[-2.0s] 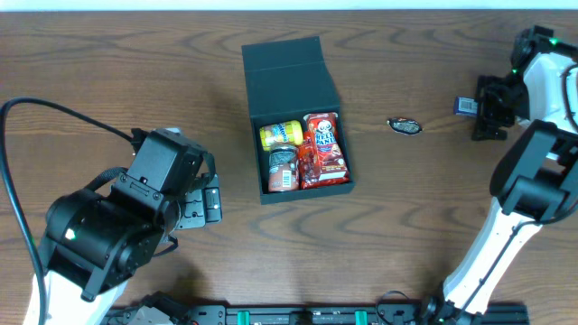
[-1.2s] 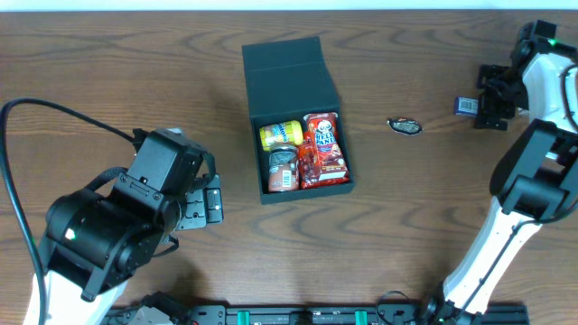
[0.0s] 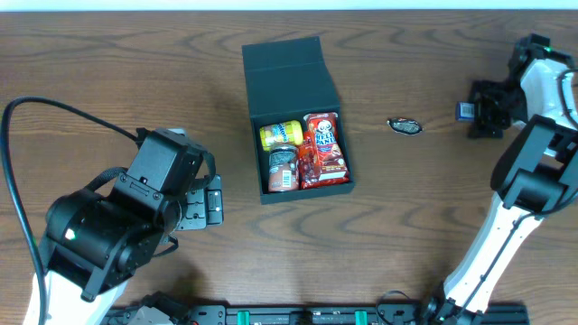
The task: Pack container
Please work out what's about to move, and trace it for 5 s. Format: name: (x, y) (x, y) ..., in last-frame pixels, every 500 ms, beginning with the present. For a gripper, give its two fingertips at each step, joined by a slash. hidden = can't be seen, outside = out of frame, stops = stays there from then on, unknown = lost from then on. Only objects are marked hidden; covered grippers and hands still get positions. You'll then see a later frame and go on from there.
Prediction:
small blue packet with barcode: (471, 112) (471, 115) (472, 119) (471, 118) (473, 94) (429, 84) (337, 137) (314, 174) (306, 174) stops
robot's left gripper: (152, 195)/(210, 192) (153, 194)/(211, 192) (154, 195)/(212, 192) (154, 195)/(212, 192) (154, 195)/(212, 192) (131, 198)/(191, 191) (92, 222)/(157, 211) stops
robot's right gripper: (472, 107)/(471, 137) (476, 113)/(475, 134) (475, 117)/(475, 130) (473, 114)/(472, 127) (482, 88)/(484, 102) (423, 73)/(437, 83) (306, 141)/(323, 136) (298, 172)/(314, 169) stops

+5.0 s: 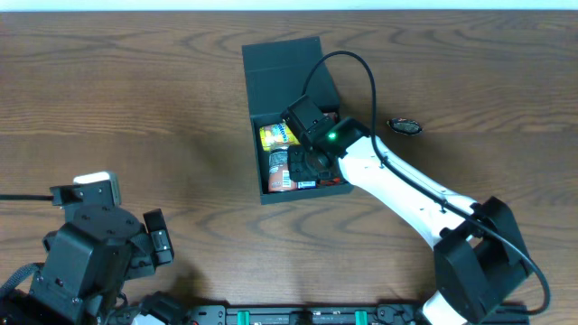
robot's right gripper: (297, 171)/(312, 170) (284, 171)/(322, 171) (282, 138)/(332, 136) (383, 121)/(436, 115) (397, 124)/(440, 104) (395, 131)/(426, 100) (399, 131)/(422, 103) (395, 141)/(415, 116) (393, 146)/(414, 123) (400, 141)/(416, 125) (404, 134)/(413, 127)

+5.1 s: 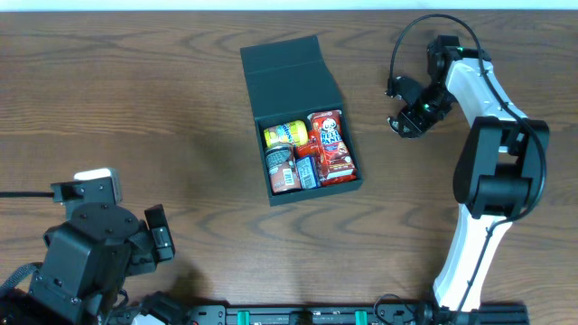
small dark oval wrapped candy: (402, 126) (396, 126) (394, 98) (356, 114) (319, 130) (311, 140) hidden hidden hidden (318, 144) (318, 144)
robot's left gripper: (95, 220)/(159, 209) (96, 217)/(160, 206) (96, 217)/(160, 206) (99, 218)/(162, 207) (104, 219)/(167, 210) (107, 220)/(169, 211) (107, 221)/(169, 211) (106, 221)/(169, 212) (92, 203)/(156, 190) (107, 168)/(165, 147) (164, 99)/(196, 80)
robot's right gripper: (404, 134)/(412, 127) (401, 130)/(401, 130) (400, 102)/(400, 102) (357, 96)/(357, 96) (312, 136)/(312, 136) (314, 147)/(314, 147) (312, 148)/(312, 148) (287, 149)/(328, 144) (304, 135)/(352, 124) (381, 160)/(440, 155) (382, 161)/(440, 155)

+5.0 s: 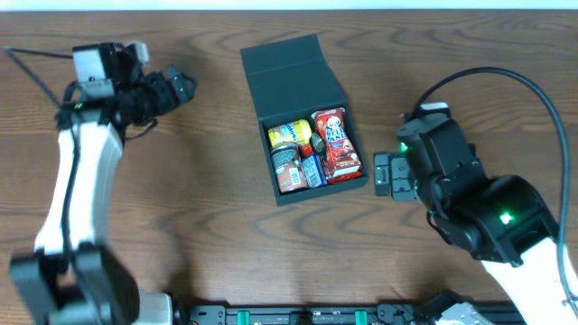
dark green box with hinged lid: (303, 121) (303, 121) (303, 121) (303, 121) (305, 119) (310, 118) (315, 117) (319, 131) (318, 154) stops
robot's left gripper: (164, 99)/(196, 80) (237, 103)/(257, 88) (248, 110)/(269, 96) (268, 105)/(290, 95) (259, 91)/(281, 82) (268, 57)/(288, 54) (272, 66)/(292, 65) (285, 96)/(310, 106) (291, 123)/(320, 139) (218, 162)/(262, 183) (225, 213)/(268, 229)
robot's right gripper: (382, 161)/(440, 155) (369, 156)/(424, 150) (369, 156)/(424, 150) (370, 156)/(425, 150) (370, 156)/(425, 150) (370, 156)/(425, 150) (377, 152)/(433, 147) (382, 133)/(441, 130) (391, 130)/(453, 127) (356, 137)/(410, 129) (325, 142)/(371, 133)

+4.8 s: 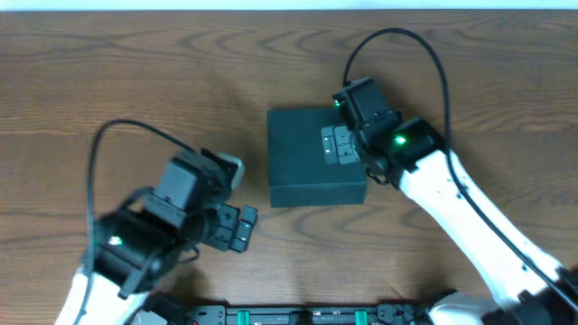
robot's left gripper: (207, 201)/(253, 218) (244, 213)/(286, 230) (251, 213)/(291, 230) (267, 211)/(306, 225) (266, 198)/(303, 210) (263, 186)/(301, 195) (248, 180)/(291, 191) (176, 176)/(225, 170) (179, 176)/(225, 169) (180, 174)/(226, 168) (187, 162)/(232, 158)
robot's right gripper: (332, 139)/(380, 131) (323, 150)/(366, 141) (323, 148)/(366, 140) (321, 143)/(364, 136) (321, 143)/(363, 135) (320, 141)/(363, 134) (324, 143)/(368, 137) (362, 157)/(410, 157) (356, 183)/(401, 184) (353, 178)/(397, 180) (377, 148)/(420, 158)

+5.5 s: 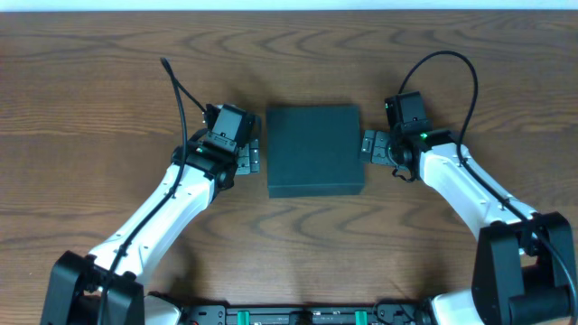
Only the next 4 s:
dark green box with hinged lid: (315, 151) (308, 151) (301, 151) (297, 150) stops
robot's left gripper: (202, 153)/(245, 151) (209, 151)/(250, 150) (200, 161)/(241, 159) (203, 167)/(244, 162) (197, 166)/(239, 160) (167, 172)/(216, 167) (158, 208)/(211, 214) (153, 215)/(206, 220) (152, 216)/(205, 221)
robot's right gripper: (368, 148)/(409, 155) (352, 150)/(393, 154) (348, 146)/(388, 149) (347, 139)/(388, 143) (350, 138)/(391, 143) (376, 145)/(425, 147) (400, 215)/(454, 202) (396, 228)/(448, 213) (398, 233)/(450, 219)

